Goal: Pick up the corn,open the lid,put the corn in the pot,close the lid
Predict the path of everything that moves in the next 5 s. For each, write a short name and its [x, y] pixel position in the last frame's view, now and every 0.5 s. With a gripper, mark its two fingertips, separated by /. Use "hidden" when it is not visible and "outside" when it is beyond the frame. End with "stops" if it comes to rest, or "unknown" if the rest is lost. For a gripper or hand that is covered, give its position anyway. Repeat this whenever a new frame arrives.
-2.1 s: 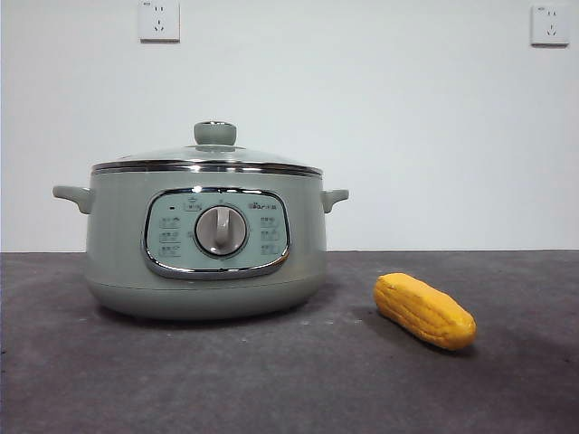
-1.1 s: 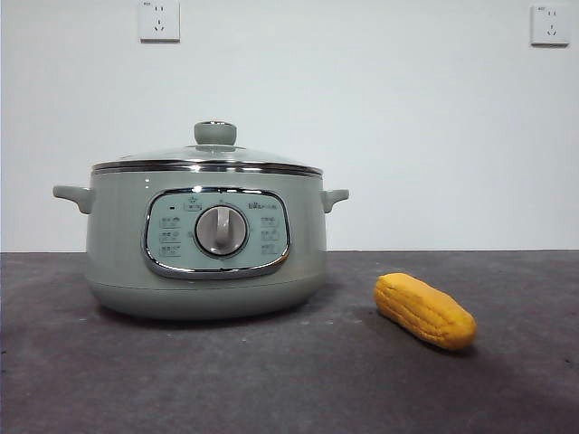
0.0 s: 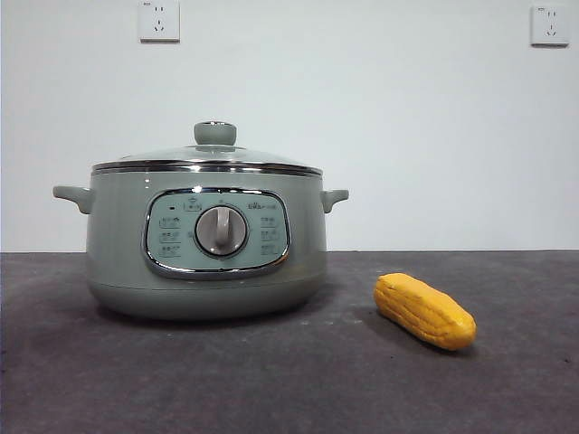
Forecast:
yellow corn cob: [424, 311] [424, 311] [424, 311] [424, 311] [432, 311] [492, 41] hidden hidden hidden hidden hidden
glass pot lid: [207, 154] [207, 154] [207, 154] [207, 154] [207, 154] [207, 154] [207, 154] [207, 154] [207, 153] [193, 124] [137, 7]
left gripper: outside outside outside outside outside outside [156, 97]/[212, 70] [190, 139]/[239, 130] [199, 139]/[234, 134] [197, 137]/[233, 133] outside
right gripper: outside outside [432, 178]/[516, 215] [376, 285]/[463, 295] [405, 316]/[442, 306] [458, 42]/[502, 38] outside outside outside outside outside

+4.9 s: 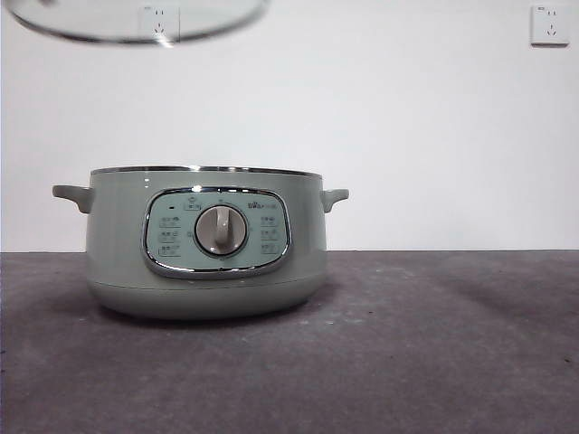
yellow corn cob: hidden [299, 15] [219, 148] hidden hidden hidden hidden hidden hidden hidden hidden
glass pot lid: [137, 7] hidden hidden hidden hidden hidden [112, 15] [187, 78] [204, 133] [205, 147] [206, 150]
left gripper: outside outside outside outside outside outside outside [179, 48]/[218, 42] [196, 109]/[233, 106] [197, 132]/[233, 128] [197, 136]/[233, 133]
right gripper: outside [280, 8]/[315, 21] [207, 154]/[236, 157] [202, 214]/[229, 215] [197, 193]/[255, 205] [223, 74]/[285, 88] outside outside outside outside outside

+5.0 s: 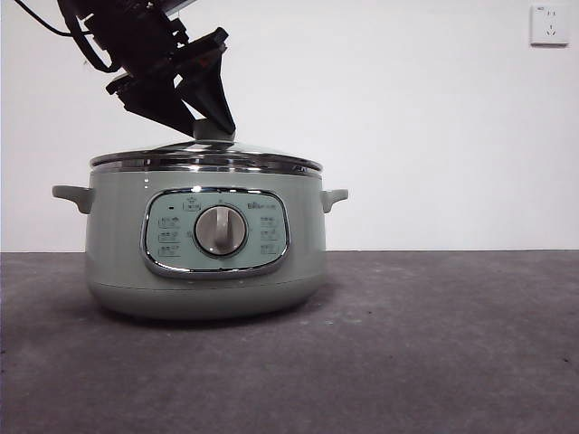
left gripper: [197, 137]/[233, 133] [195, 138]/[232, 137] [193, 138]/[231, 137] [150, 38]/[202, 3] outside outside outside outside outside outside outside

